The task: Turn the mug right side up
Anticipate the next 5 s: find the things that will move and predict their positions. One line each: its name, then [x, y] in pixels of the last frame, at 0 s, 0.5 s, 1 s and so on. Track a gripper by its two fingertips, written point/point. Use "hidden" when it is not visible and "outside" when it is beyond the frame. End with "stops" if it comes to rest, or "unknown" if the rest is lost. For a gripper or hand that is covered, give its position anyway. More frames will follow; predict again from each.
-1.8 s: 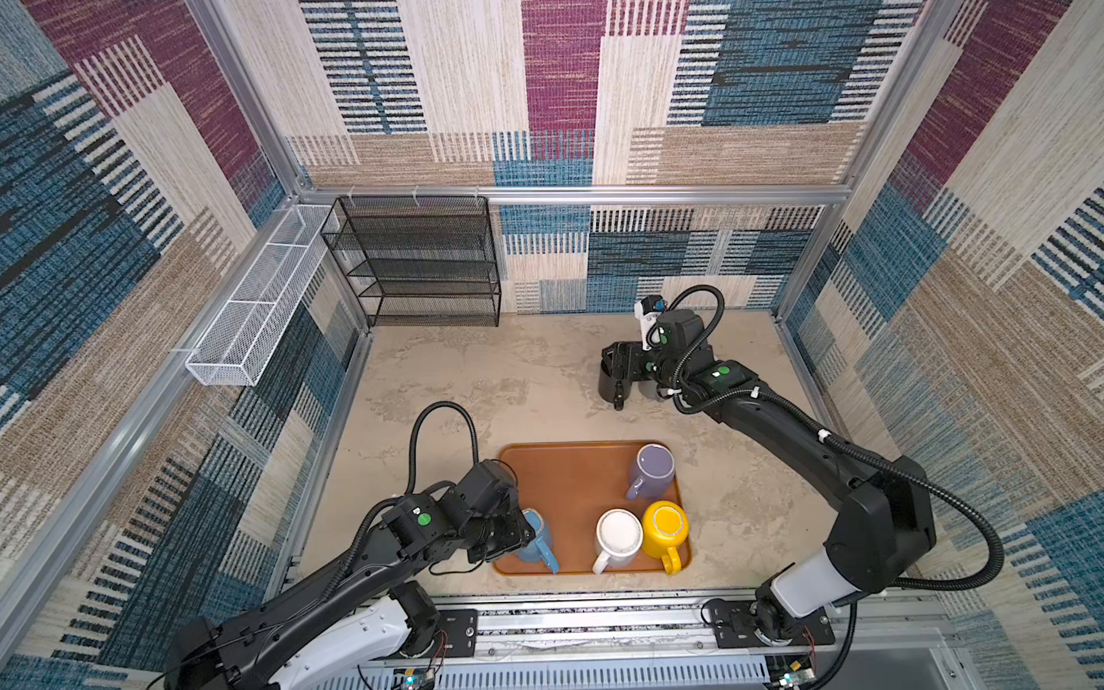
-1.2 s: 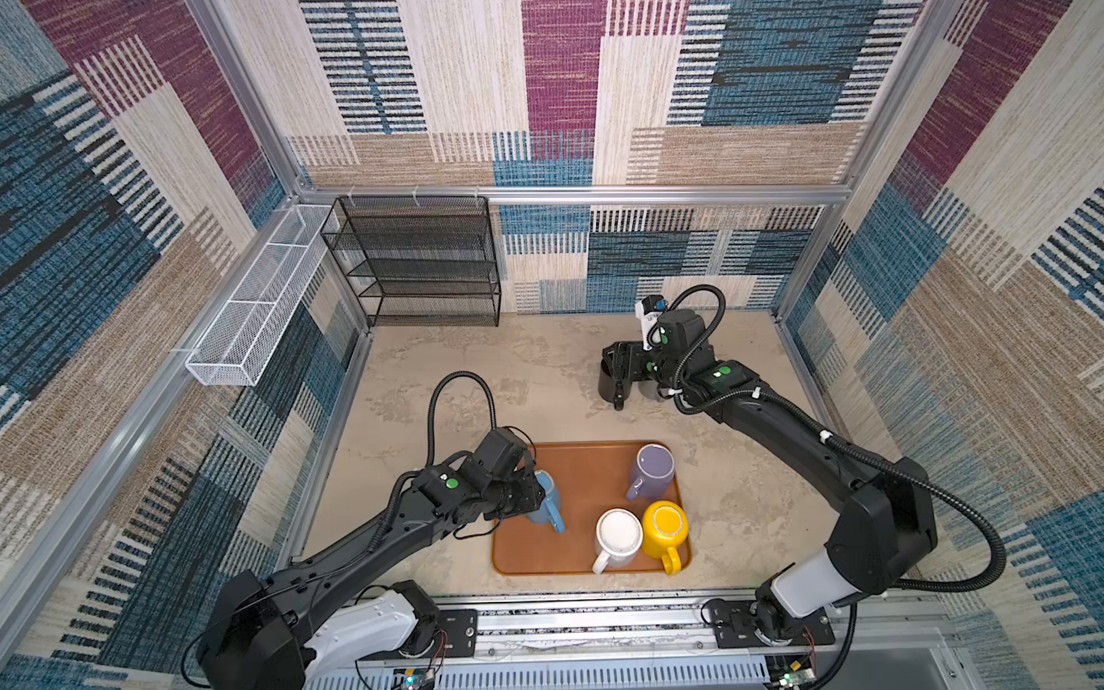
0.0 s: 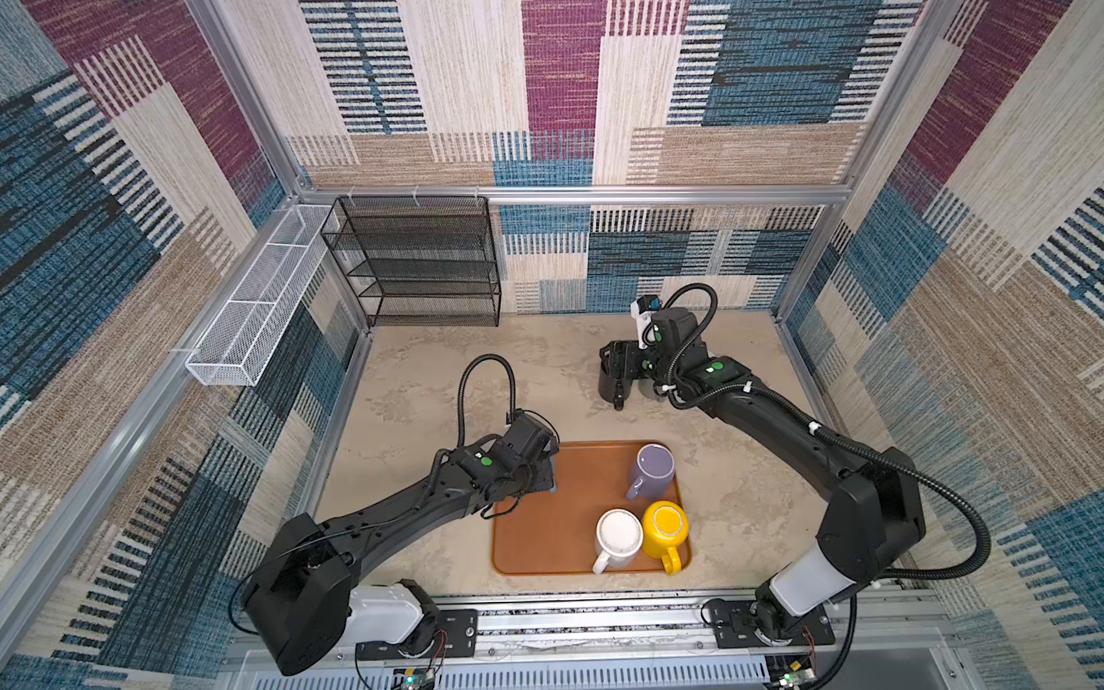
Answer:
blue mug with red flower: [536, 464] [536, 466] [536, 467] [536, 467] [535, 467] [535, 467] [537, 465] [540, 462] [546, 449] [552, 420] [550, 395]
robot's left gripper: [532, 474]/[548, 471] [527, 475]/[543, 472] [525, 474]/[540, 473] [535, 469]/[548, 468] [527, 474]/[538, 474] [529, 476]/[537, 476] [533, 477]/[538, 477] [537, 473]/[541, 473] [542, 459]/[547, 459] [551, 435]/[554, 434] [550, 414]/[554, 414]
robot's right gripper: [601, 352]/[635, 351] [603, 353]/[636, 351] [603, 354]/[637, 352] [607, 354]/[641, 352] [607, 354]/[641, 353] [607, 354]/[641, 353] [605, 358]/[639, 357] [606, 367]/[640, 367] [608, 371]/[639, 373] [600, 382]/[626, 385] [594, 394]/[613, 395]

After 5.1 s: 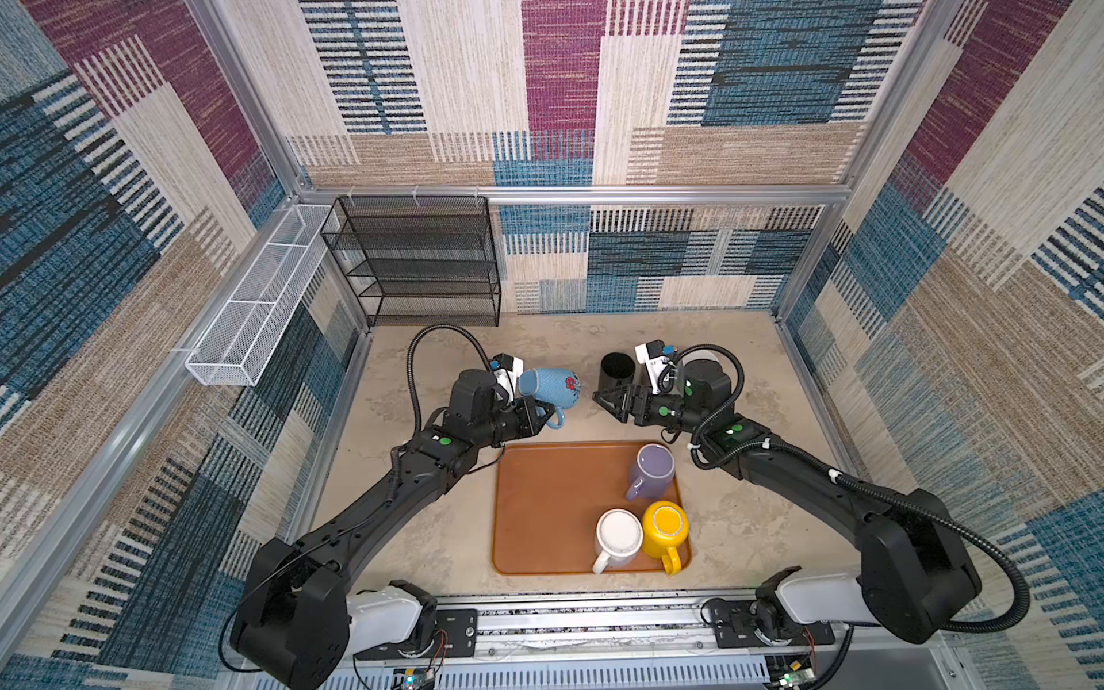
blue mug with red flower: [550, 390] [568, 374] [583, 369] [586, 366] [588, 364] [588, 362] [586, 362] [592, 352] [631, 327] [689, 306] [735, 310]
robot's left gripper: [551, 409]/[554, 408] [568, 397]/[570, 396] [581, 393]/[583, 393] [587, 391]/[588, 392] [589, 391]/[589, 391] [588, 388]/[589, 389] [588, 387]/[590, 388] [583, 392]/[586, 393] [578, 395]/[583, 395] [556, 385]/[565, 387] [544, 401]/[553, 401]
robot's right gripper: [594, 396]/[610, 396] [590, 404]/[599, 403] [588, 398]/[591, 398] [590, 396]/[590, 396] [590, 393]/[590, 393] [589, 392]/[589, 392] [588, 389]/[588, 390] [594, 381]/[595, 382] [626, 356]/[628, 357] [689, 328]/[693, 330] [741, 331]/[748, 333]

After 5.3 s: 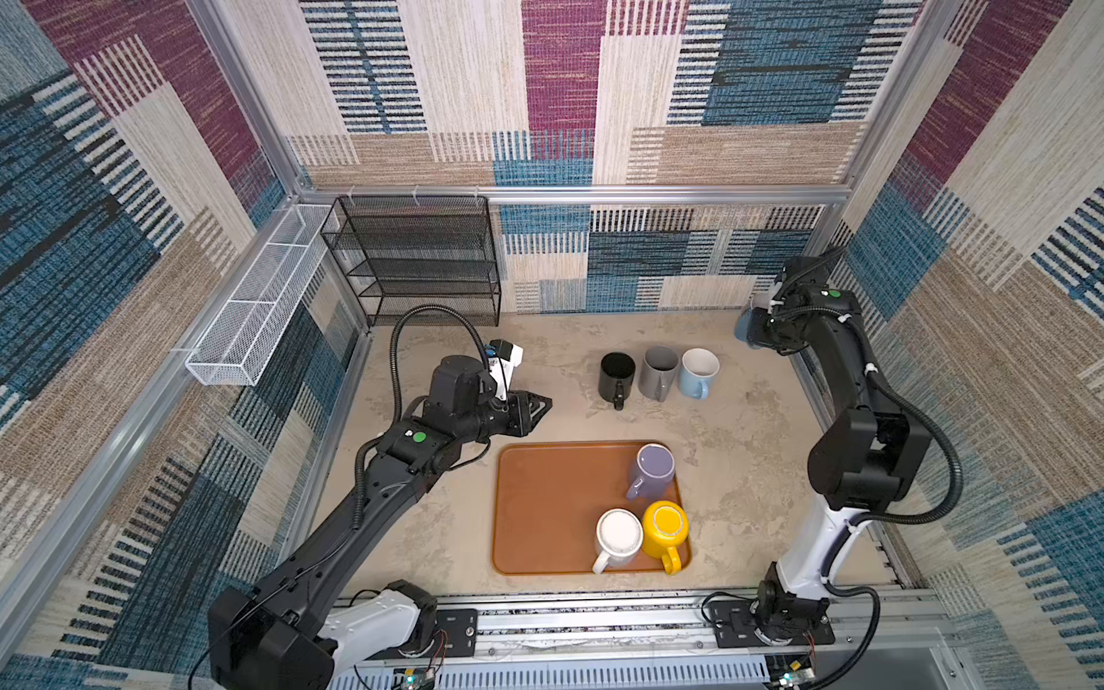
blue mug with red flower: [756, 324] [747, 359] [742, 371] stops
robot's left gripper: [542, 402]/[551, 403] [538, 407]/[546, 408] [534, 410]/[542, 411] [531, 410]/[540, 411] [527, 410]/[536, 411] [525, 411]/[534, 413] [525, 412]/[535, 414] [522, 411]/[533, 412] [518, 415]/[528, 416] [514, 409]/[526, 410] [528, 422]/[539, 423]
robot's right gripper: [755, 337]/[762, 339] [749, 371]/[756, 372] [744, 384]/[751, 385] [736, 384]/[743, 385] [736, 386]/[742, 387] [736, 389]/[743, 389] [736, 389]/[743, 390] [735, 392]/[742, 392] [728, 389]/[752, 391] [747, 342]/[773, 345] [746, 322]/[773, 325]

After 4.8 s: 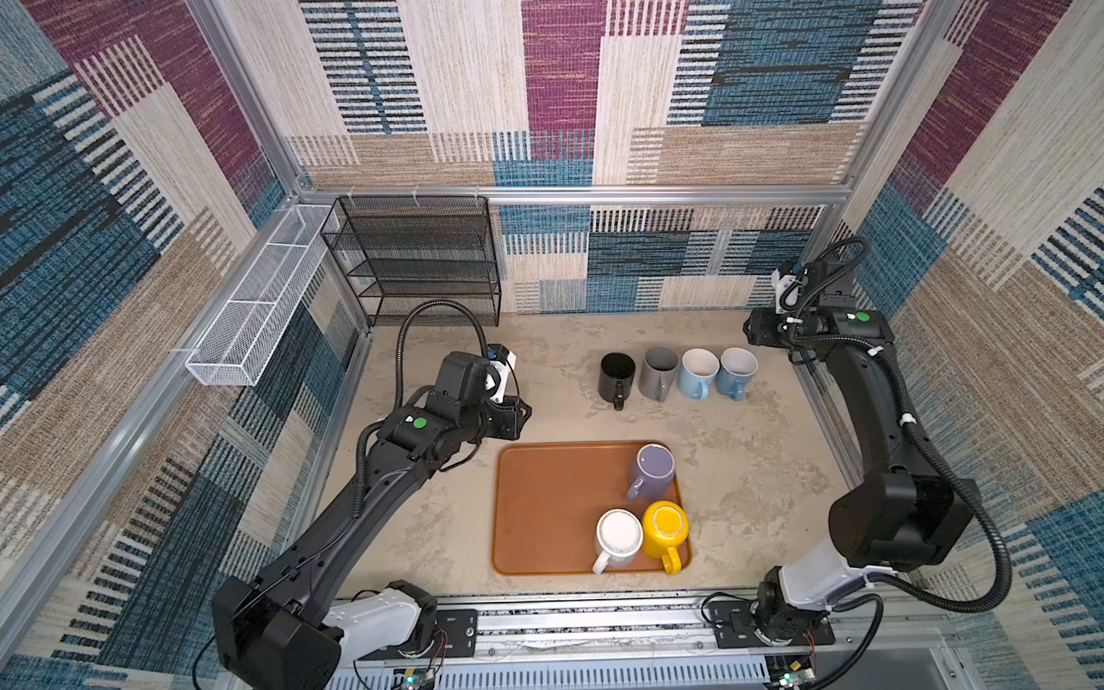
purple mug: [652, 469] [652, 469] [652, 469] [651, 471] [647, 474] [623, 462] [602, 456] [600, 459] [605, 462] [616, 462] [623, 461]
robot's left gripper: [519, 410]/[531, 412] [537, 428]/[547, 430] [543, 434]/[552, 435] [541, 431]/[550, 432] [541, 431]/[549, 432] [533, 436]/[541, 437] stops
robot's right gripper: [745, 327]/[771, 329] [740, 332]/[768, 336] [669, 411]/[697, 414] [639, 457]/[673, 462] [633, 473]/[671, 478] [619, 462]/[650, 460] [596, 452]/[623, 443] [597, 467]/[628, 457] [590, 466]/[625, 455] [609, 470]/[649, 455] [623, 473]/[648, 463]

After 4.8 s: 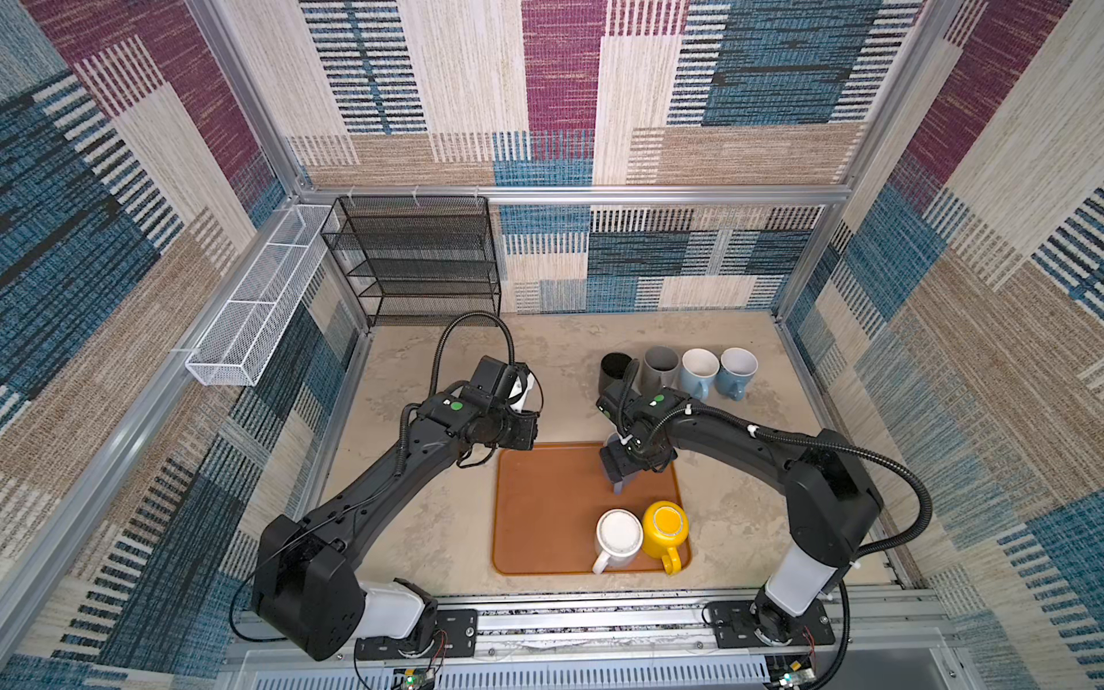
purple mug: [623, 462] [623, 460] [622, 457] [618, 445] [609, 419] [580, 374] [561, 343] [552, 336] [549, 338] [545, 345] [540, 348]
robot's left gripper: [530, 433]/[537, 434] [530, 433]/[537, 434] [529, 433]/[537, 434] [527, 433]/[535, 435] [526, 431]/[534, 432] [530, 416]/[538, 416] [532, 393]/[538, 392] [541, 385]/[546, 385] stops
robot's right gripper: [613, 473]/[651, 458] [627, 475]/[646, 468] [628, 479]/[639, 475] [628, 474]/[634, 472] [616, 442]/[622, 440] [583, 400]/[588, 400] [563, 370]/[567, 370] [556, 365]/[558, 364] [553, 370]/[554, 369] [551, 376]/[551, 375] [543, 382]/[543, 380]

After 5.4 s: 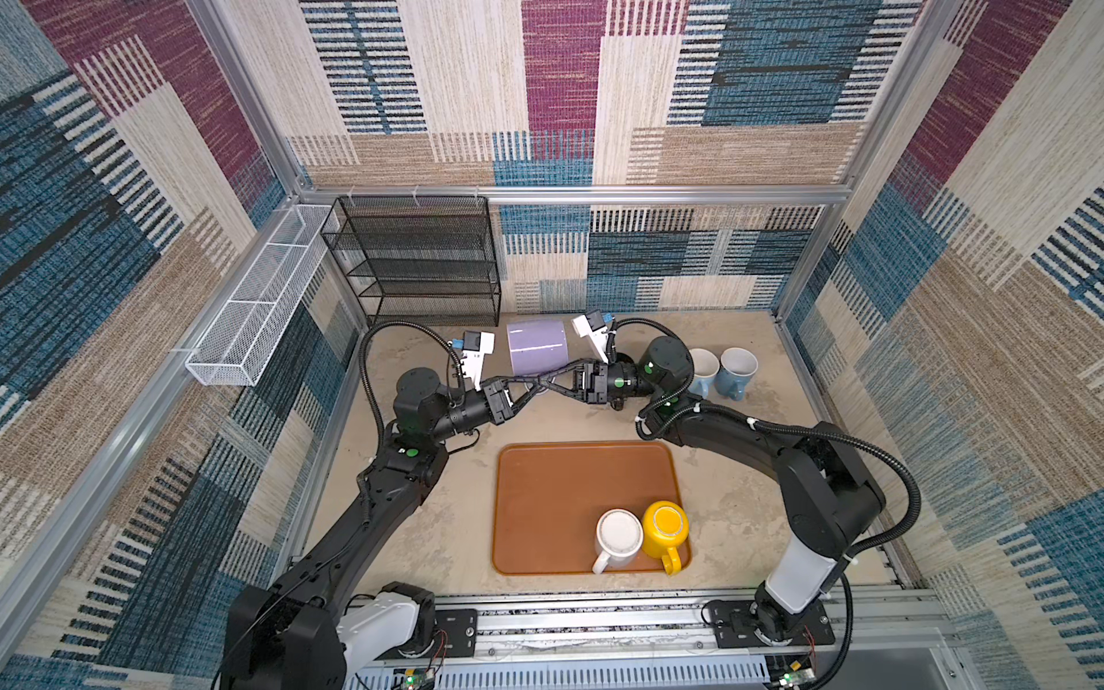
purple mug: [536, 348] [536, 348] [537, 349] [538, 350] [557, 364] [562, 369] [568, 375] [573, 379] hidden hidden hidden
robot's left gripper: [543, 381]/[544, 381] [542, 380]/[543, 381] [541, 378]/[543, 378] [540, 382]/[542, 382] [556, 394]/[559, 394] [554, 397]/[558, 397] [559, 395]/[562, 395] [566, 400]/[569, 399] [575, 398]/[579, 398] stops
robot's right gripper: [539, 383]/[538, 381] [539, 382]/[538, 380] [553, 384]/[550, 381] [578, 365]/[581, 362] [598, 358]/[606, 356] [610, 358]/[621, 356] [623, 358]/[636, 359] [628, 359]/[641, 361] stops

